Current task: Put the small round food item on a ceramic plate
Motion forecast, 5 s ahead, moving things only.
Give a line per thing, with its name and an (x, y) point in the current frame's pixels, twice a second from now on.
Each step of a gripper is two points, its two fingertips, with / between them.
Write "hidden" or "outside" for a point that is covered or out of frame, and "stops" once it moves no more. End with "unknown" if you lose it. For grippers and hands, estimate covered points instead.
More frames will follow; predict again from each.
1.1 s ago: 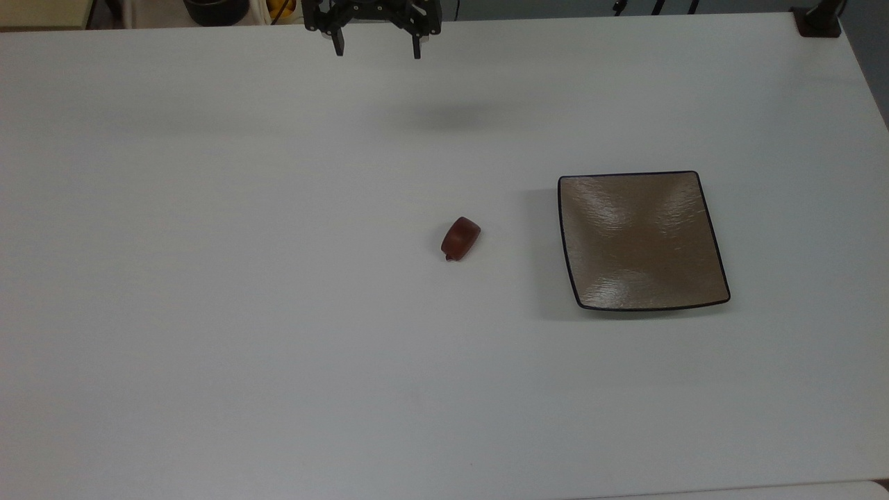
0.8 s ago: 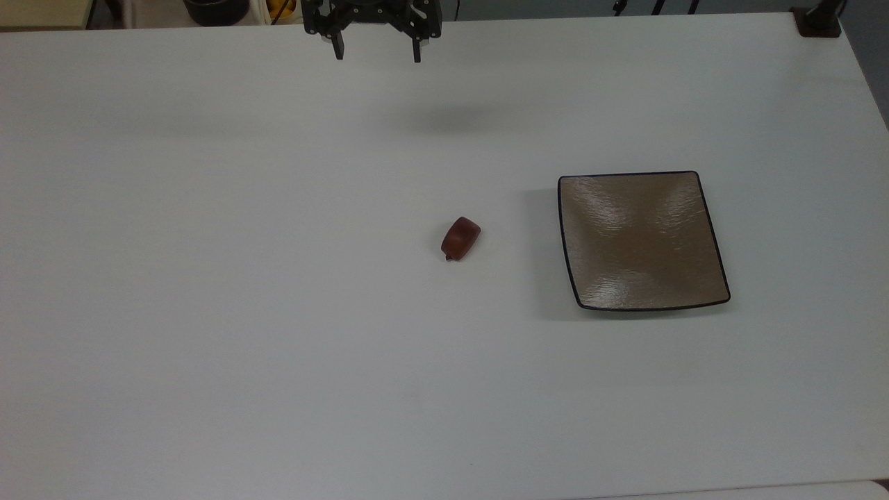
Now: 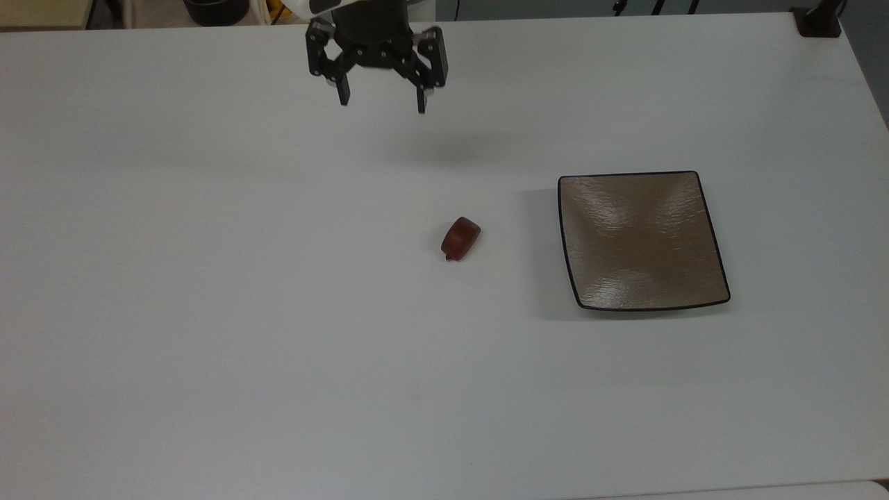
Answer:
small reddish-brown food item: (461, 239) (461, 239) (461, 239) (461, 239) (462, 241) (465, 246) (478, 245) (550, 235) (612, 246) (663, 264) (663, 264)
gripper: (348, 101)/(419, 108) (392, 137)/(452, 159) (406, 197)/(457, 227) (421, 229)/(469, 261) (448, 232)/(491, 258) (459, 244)/(477, 255) (461, 246)/(479, 257) (542, 237)/(565, 248) (579, 210)/(637, 230) (553, 193)/(613, 213) (486, 114)/(548, 112)

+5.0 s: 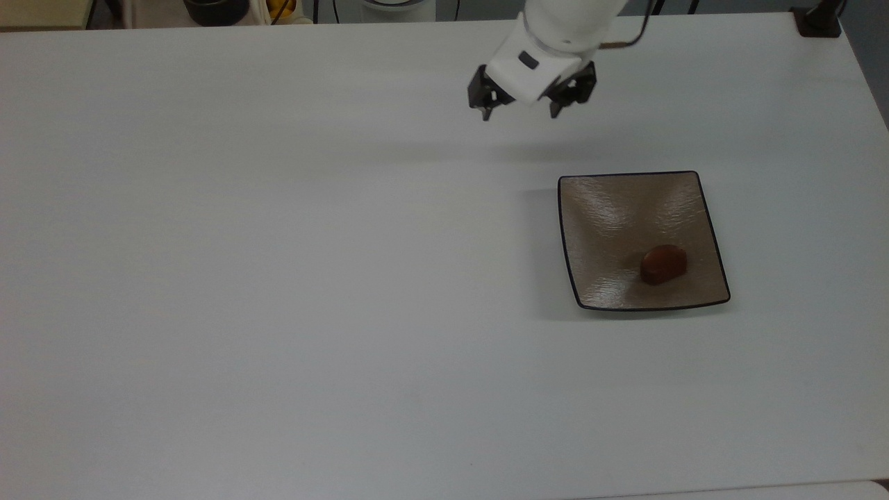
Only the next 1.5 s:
gripper: (489, 116)/(551, 114) (385, 54)/(456, 55) (350, 40)/(421, 43) unknown

